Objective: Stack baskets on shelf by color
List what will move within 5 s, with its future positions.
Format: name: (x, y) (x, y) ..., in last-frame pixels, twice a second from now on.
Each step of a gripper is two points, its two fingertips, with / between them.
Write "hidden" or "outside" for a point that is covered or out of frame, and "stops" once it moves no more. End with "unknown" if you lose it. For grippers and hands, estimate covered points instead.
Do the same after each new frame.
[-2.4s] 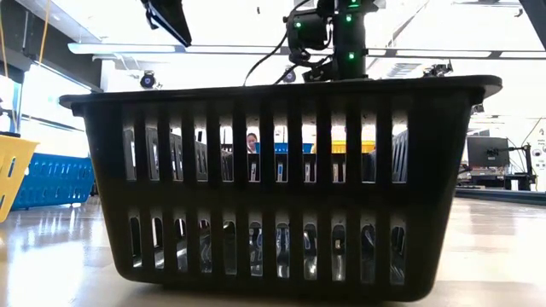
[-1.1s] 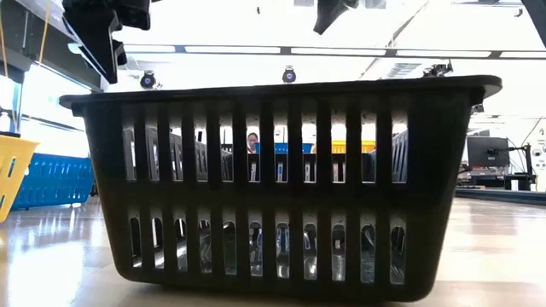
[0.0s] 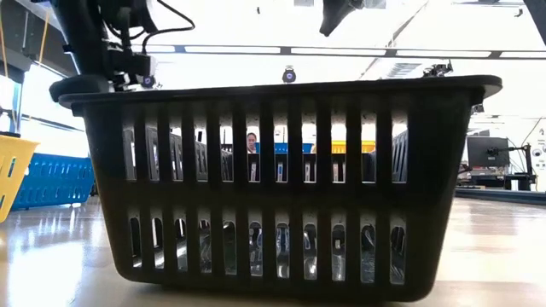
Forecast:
black slotted basket: hidden hidden hidden hidden hidden (123, 148) (161, 96) (200, 45) (213, 86) (217, 125) (219, 142)
robot's left gripper: (128, 133)/(122, 137) (117, 142)/(108, 147) (111, 161)/(102, 166) (110, 174)/(102, 178) (102, 177)/(102, 177) (117, 131)/(117, 131) (156, 60)/(156, 60) (205, 36)/(205, 36) (218, 84)/(218, 84) (221, 110)/(221, 110) (220, 123)/(220, 123)

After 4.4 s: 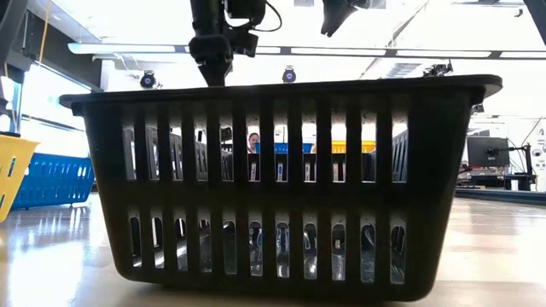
black slotted basket: (217, 121) (219, 141) (219, 146) (220, 154) stops
robot's left gripper: (221, 106)/(221, 106) (220, 122)/(220, 122) (221, 124)/(220, 124) (215, 114)/(214, 114) (194, 65)/(193, 61) (162, 60)/(161, 55) (158, 52)/(155, 46) stops
robot's right gripper: (323, 34)/(327, 35) (323, 34)/(327, 35) (322, 33)/(327, 35) (325, 25)/(330, 30) (335, 12)/(337, 21) (410, 26)/(408, 37) outside outside outside outside outside

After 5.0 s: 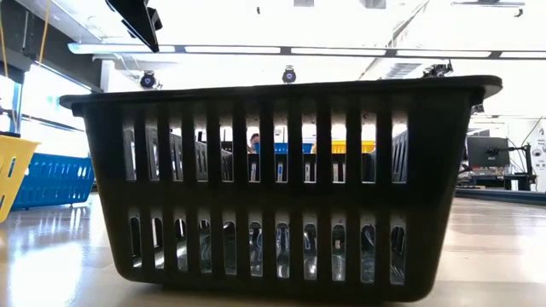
blue slotted basket: hidden (442, 61) (313, 54) (283, 69) (285, 99) (287, 125) (287, 134) (289, 141) (289, 148) (289, 154) (289, 154)
robot's left gripper: (158, 51)/(155, 45) (158, 51)/(154, 45) (158, 51)/(155, 45) (157, 51)/(155, 45) (157, 52)/(156, 45) (158, 53)/(157, 47) (158, 53)/(157, 48) (158, 53)/(157, 48) (158, 53)/(157, 48) (156, 54)/(155, 48) (138, 44)/(136, 35)
robot's right gripper: outside (463, 22)/(463, 22) (305, 37)/(305, 37) (290, 66)/(290, 66) (294, 95)/(294, 95) (297, 114)/(297, 114) (293, 119)/(293, 119) (294, 125)/(294, 125) (289, 125)/(289, 124) (282, 121)/(282, 121) (284, 99)/(285, 100)

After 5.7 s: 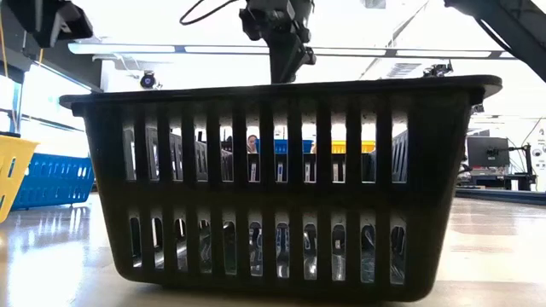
yellow slotted basket: (9, 176) (9, 176) (9, 176) (9, 176) (9, 176) (9, 176) (9, 176) (11, 177) (30, 164) (91, 98) (176, 102)
robot's left gripper: (44, 45)/(31, 31) (11, 34)/outside outside outside outside outside outside outside outside (63, 101)/(63, 101) (162, 96)/(162, 96)
robot's right gripper: (275, 84)/(279, 88) (273, 61)/(278, 67) (282, 31)/(289, 40) (278, 28)/(286, 37) (277, 30)/(285, 39) (274, 43)/(279, 51) (279, 44)/(283, 51) (284, 46)/(287, 53) (287, 46)/(285, 52) (286, 33)/(281, 41) (291, 24)/(287, 32)

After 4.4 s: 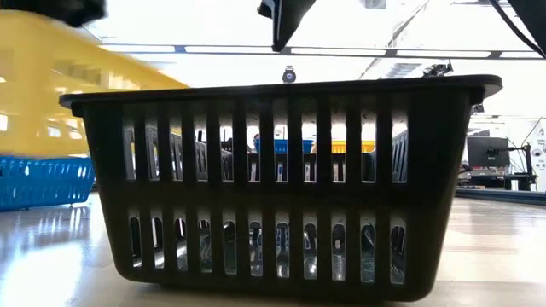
yellow slotted basket: (73, 96) (166, 106) (217, 86) (253, 58) (260, 49) (267, 44) (271, 45) (273, 47) (279, 54) (289, 56) (285, 60)
robot's left gripper: (22, 97)/(22, 97) (152, 102)/(152, 102) (193, 84)/(193, 84) (231, 68)/(232, 68) (239, 62)/(239, 62) (248, 53)/(248, 52) (252, 44)/(252, 43) (251, 44)/(251, 43) (247, 49)/(252, 40) (239, 57)/(248, 40) (237, 49)/(244, 33)
robot's right gripper: (286, 40)/(281, 47) (293, 24)/(288, 32) outside (241, 1)/(241, 8) (259, 18)/(261, 25) (274, 25)/(277, 31) (290, 32)/(291, 38) (294, 43)/(294, 44) (294, 44)/(294, 44) (302, 41)/(302, 41) (299, 46)/(299, 46)

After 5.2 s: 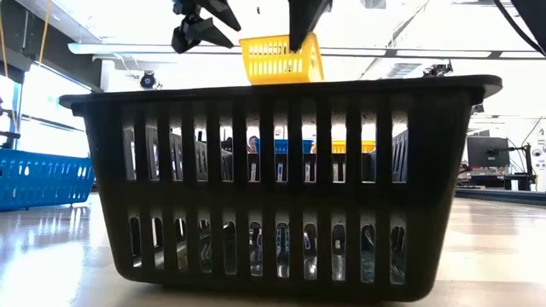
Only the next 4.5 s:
yellow slotted basket: (282, 62) (292, 77) (312, 92) (335, 110) (340, 125) (340, 132) (340, 139) (341, 143) (342, 148) (343, 152)
robot's left gripper: (233, 45)/(239, 30) (220, 46)/(226, 33) (213, 56)/(219, 44) (214, 55)/(220, 44) (214, 55)/(220, 44) (214, 55)/(220, 44) (214, 55)/(220, 44) (199, 65)/(204, 55) (139, 84)/(146, 74) (74, 100)/(86, 92)
robot's right gripper: (296, 52)/(296, 52) (301, 73)/(301, 73) (330, 81)/(330, 81) (346, 97)/(346, 97) (358, 124)/(358, 124) (355, 127)/(355, 127) (355, 129)/(355, 129) (355, 120)/(355, 119) (337, 95)/(338, 95) (327, 87)/(330, 89)

